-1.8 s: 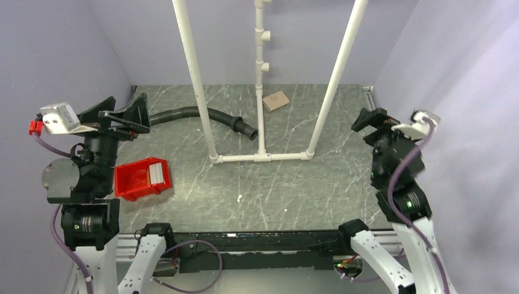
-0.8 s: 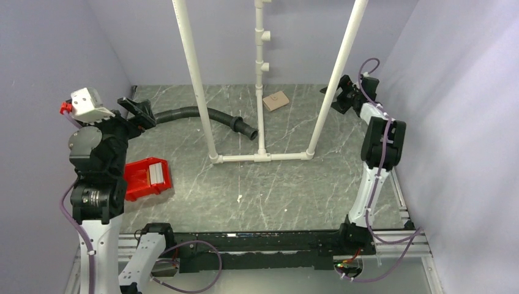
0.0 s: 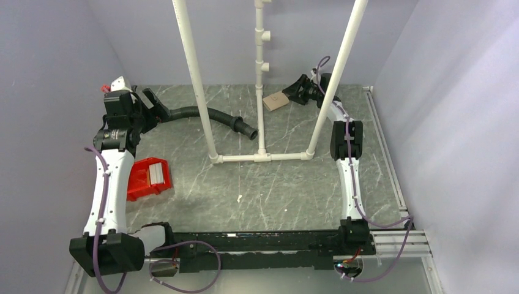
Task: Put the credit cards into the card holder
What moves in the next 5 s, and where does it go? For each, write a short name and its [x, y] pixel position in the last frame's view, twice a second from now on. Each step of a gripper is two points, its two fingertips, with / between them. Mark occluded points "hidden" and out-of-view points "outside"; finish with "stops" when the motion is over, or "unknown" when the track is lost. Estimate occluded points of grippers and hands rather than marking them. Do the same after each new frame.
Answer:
tan card holder: [276, 101] [275, 103] [305, 111] [324, 148] [308, 175] [277, 186] [257, 192] [257, 192] [257, 192] [255, 192] [250, 191]
robot's left gripper: [147, 123]/[167, 109] [153, 122]/[172, 109] [157, 126]/[175, 112] [172, 155]/[188, 141] [172, 153]/[188, 140] [172, 153]/[188, 141] [206, 170]/[221, 165] [253, 189]/[253, 189] [254, 188]/[254, 188] [250, 189]/[250, 189] [245, 189]/[250, 187]
robot's right gripper: [283, 92]/[288, 98] [283, 102]/[284, 103] [305, 109]/[305, 110] [335, 143]/[336, 143] [332, 170]/[332, 170] [263, 186]/[263, 185] [263, 179]/[272, 175] [261, 191]/[271, 190] [260, 190]/[272, 192] [256, 188]/[265, 190] [256, 187]/[257, 187]

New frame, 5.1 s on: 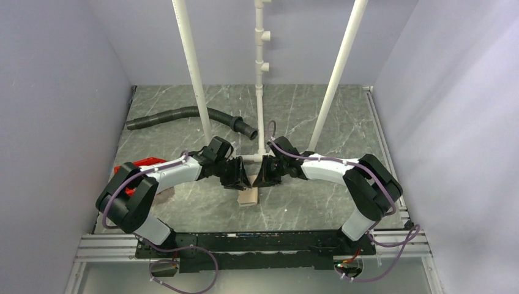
tan card holder: [248, 191] [249, 191] [258, 190] [265, 190] [266, 190] [269, 190] [273, 190] stops
robot's left gripper: [244, 188]/[250, 186] [246, 189]/[252, 187] [242, 192]/[242, 192] [254, 181]/[254, 181] [256, 181]/[256, 181] [248, 185]/[248, 185] [255, 180]/[255, 180] [255, 180]/[255, 180] [255, 180]/[255, 180] [255, 180]/[255, 180] [250, 182]/[250, 182]
robot's right gripper: [255, 185]/[255, 185] [256, 186]/[257, 186] [264, 185]/[266, 185] [264, 183]/[281, 181] [263, 187]/[279, 185] [277, 186]/[288, 185] [269, 181]/[288, 179] [262, 181]/[275, 179] [261, 185]/[269, 183] [263, 186]/[268, 185] [267, 185]/[268, 185]

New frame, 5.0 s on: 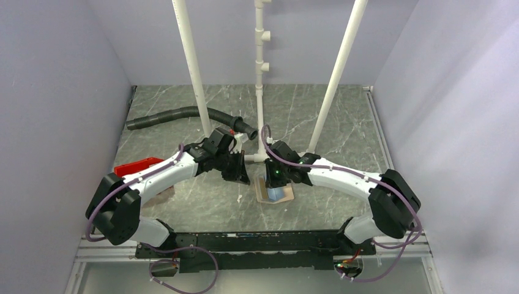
robot's left gripper: [249, 183]/[249, 183] [247, 183]/[247, 183] [247, 183]/[247, 183] [247, 183]/[247, 183] [247, 184]/[247, 184] [242, 184]/[252, 185] [262, 193]/[262, 193] [261, 193]/[261, 193] [261, 193]/[261, 193] [261, 193]/[261, 193] [246, 186]/[249, 186]
robot's right gripper: [267, 185]/[268, 185] [267, 185]/[273, 184] [267, 185]/[279, 184] [265, 187]/[283, 184] [266, 187]/[283, 185] [276, 184]/[282, 184] [270, 188]/[284, 187] [271, 189]/[281, 188] [273, 191]/[284, 191] [272, 190]/[278, 190] [252, 194]/[261, 194]

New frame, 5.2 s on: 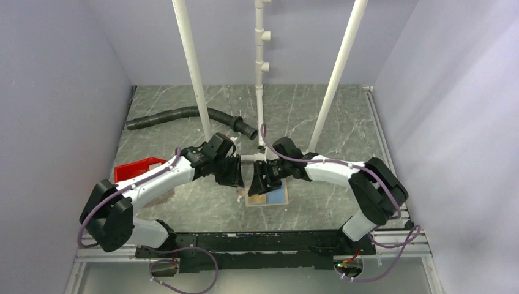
robot's left gripper: [239, 186]/[243, 186] [258, 202]/[260, 203] [256, 212]/[258, 212] [242, 191]/[249, 191] [209, 184]/[225, 182] [141, 179]/[160, 160] [144, 168]/[160, 152] [148, 172]/[164, 156] [153, 171]/[166, 157] [154, 168]/[165, 157] [153, 176]/[168, 160]
robot's right gripper: [249, 194]/[258, 193] [273, 179]/[282, 178] [273, 180]/[282, 179] [273, 204]/[281, 203] [271, 185]/[281, 182] [267, 187]/[277, 183] stops

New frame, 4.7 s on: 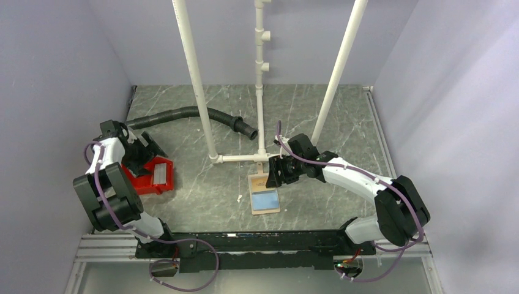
orange credit card: [153, 175] [154, 174] [157, 173] [158, 173] [154, 163] [181, 160] [205, 151] [203, 133] [202, 130] [202, 130] [235, 139]
robot's left gripper: [152, 172]/[166, 156] [155, 174]/[167, 160] [158, 168]/[163, 162] [158, 168]/[159, 167] [145, 166]/[145, 166] [186, 142]/[186, 142] [196, 144]/[196, 144] [194, 129]/[194, 129] [192, 127]/[192, 127] [193, 127]/[193, 127] [196, 134]/[201, 129]
robot's right gripper: [267, 186]/[277, 182] [267, 186]/[277, 182] [267, 186]/[277, 182] [267, 186]/[278, 183] [267, 186]/[278, 183] [268, 183]/[279, 179] [245, 174]/[253, 169] [221, 139]/[224, 142] [219, 130]/[219, 134] [213, 129]/[212, 131] [216, 136]/[216, 136]

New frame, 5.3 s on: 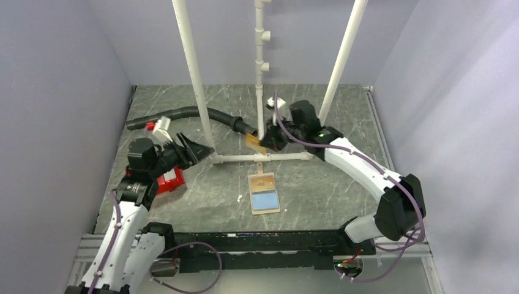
orange credit card: [256, 145] [261, 155] [266, 166] [267, 172] [265, 174] [264, 176] stops
robot's left gripper: [205, 153]/[213, 149] [247, 190]/[254, 196] [261, 214]/[263, 217] [253, 204]/[254, 205] [244, 195]/[246, 196] [249, 187]/[249, 187] [248, 193]/[248, 193] stops
robot's right gripper: [259, 144]/[259, 144] [272, 171]/[272, 170] [270, 171]/[270, 171] [271, 168]/[271, 168] [267, 172]/[267, 172] [267, 176]/[268, 176] stops

